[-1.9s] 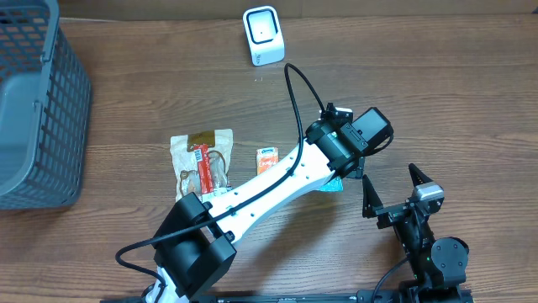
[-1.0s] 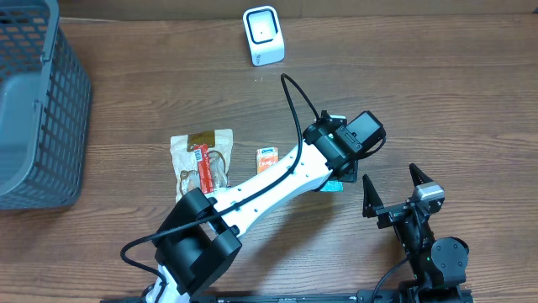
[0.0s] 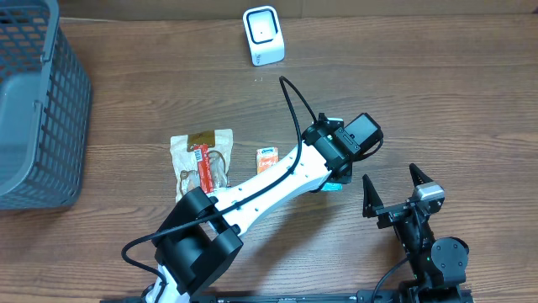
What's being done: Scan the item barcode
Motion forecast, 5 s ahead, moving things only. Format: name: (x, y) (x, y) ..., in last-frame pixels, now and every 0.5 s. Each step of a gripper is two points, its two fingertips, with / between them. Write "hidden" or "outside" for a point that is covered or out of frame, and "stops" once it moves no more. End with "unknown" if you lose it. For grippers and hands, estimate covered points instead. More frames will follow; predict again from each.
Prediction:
teal snack packet: (328, 164) (327, 163) (318, 152) (289, 149) (284, 162) (280, 172) stops
small orange packet: (267, 162) (267, 162) (267, 162) (267, 162) hidden hidden hidden hidden hidden hidden (255, 167)
robot's left gripper: (314, 169)/(335, 171) (315, 168)/(334, 170) (306, 155)/(326, 155) (272, 155)/(292, 154) (272, 170)/(290, 169) (271, 178)/(288, 179) (263, 180)/(282, 180) (266, 178)/(297, 181) (270, 177)/(303, 181) (255, 132)/(295, 132) (189, 127)/(231, 116)

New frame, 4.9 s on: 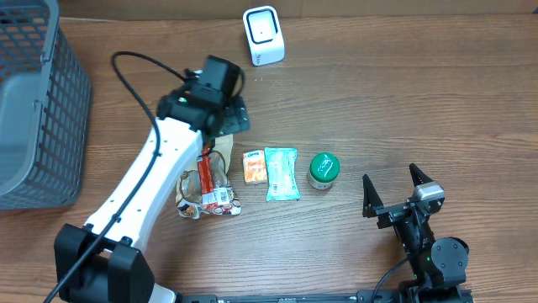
robot's right gripper: (367, 176)/(410, 166) (367, 176)/(410, 166) (367, 176)/(410, 166) (367, 176)/(410, 166) (367, 176)/(410, 166) (366, 176)/(409, 165) (355, 185)/(393, 170) (389, 161)/(437, 156) (353, 137)/(381, 142) (311, 163)/(353, 162) (307, 168)/(346, 165)

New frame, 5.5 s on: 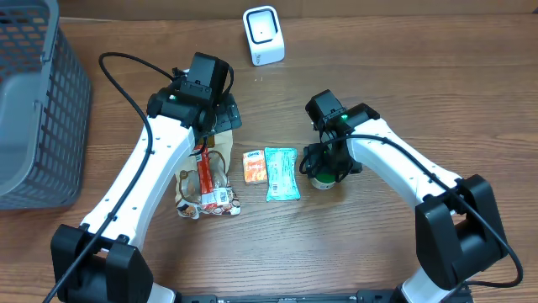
robot's right gripper: (313, 172)/(341, 168) (309, 173)/(347, 164) (304, 165)/(342, 157) (309, 173)/(346, 166) (313, 178)/(341, 171) (313, 180)/(344, 173) (314, 176)/(341, 173) (317, 178)/(342, 176) (317, 179)/(342, 176) (316, 180)/(344, 177) (319, 184)/(346, 181)

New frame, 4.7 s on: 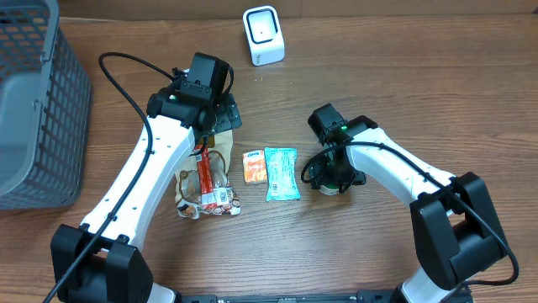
small jar with green lid: (330, 177) (330, 170) (330, 161) hidden hidden hidden hidden (266, 5) (267, 6) (269, 8) hidden
robot's right gripper: (318, 184)/(346, 180) (320, 185)/(346, 182) (311, 130)/(340, 125) (300, 75)/(331, 69) (267, 27)/(294, 22) (259, 2)/outside outside (257, 1)/(280, 0) (259, 7)/(280, 8) (259, 11)/(281, 12) outside

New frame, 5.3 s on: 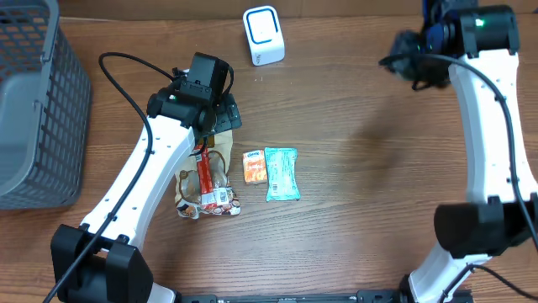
teal snack packet: (282, 174) (282, 174) (282, 174) (282, 174) (282, 174) (286, 173) (298, 170) stops
robot's left gripper: (185, 127)/(227, 116) (185, 127)/(226, 116) (185, 127)/(226, 116) (185, 127)/(226, 116) (185, 127)/(226, 115) (185, 127)/(226, 116) (185, 127)/(226, 116) (185, 127)/(226, 116) (190, 113)/(231, 100) (234, 126)/(234, 126) (233, 141)/(235, 141)
robot's right gripper: (394, 63)/(423, 73) (413, 140)/(435, 154) (405, 147)/(438, 170) (389, 97)/(425, 116) (300, 138)/(336, 140) (284, 174)/(317, 171) (310, 165)/(344, 167) (306, 162)/(339, 165) (300, 165)/(332, 170) (301, 170)/(331, 174) (284, 188)/(313, 193)

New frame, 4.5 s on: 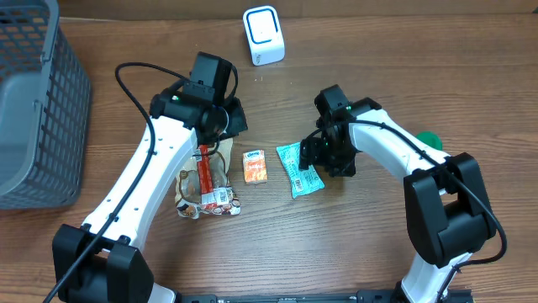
robot's left gripper: (234, 126)/(234, 126) (233, 141)/(235, 141) (242, 144)/(244, 143) (271, 168)/(272, 167) (276, 173)/(278, 173) (277, 173)/(279, 173) (278, 174)/(280, 174) (275, 170)/(276, 170) (285, 167)/(287, 167) (283, 175)/(285, 175) (284, 176)/(286, 176)
robot's right gripper: (301, 170)/(331, 174) (284, 188)/(313, 193) (291, 167)/(317, 171) (297, 155)/(320, 157) (299, 157)/(322, 159) (300, 160)/(320, 162) (301, 159)/(319, 161) (297, 158)/(318, 160) (297, 160)/(316, 163) (299, 160)/(318, 163) (301, 156)/(311, 159)

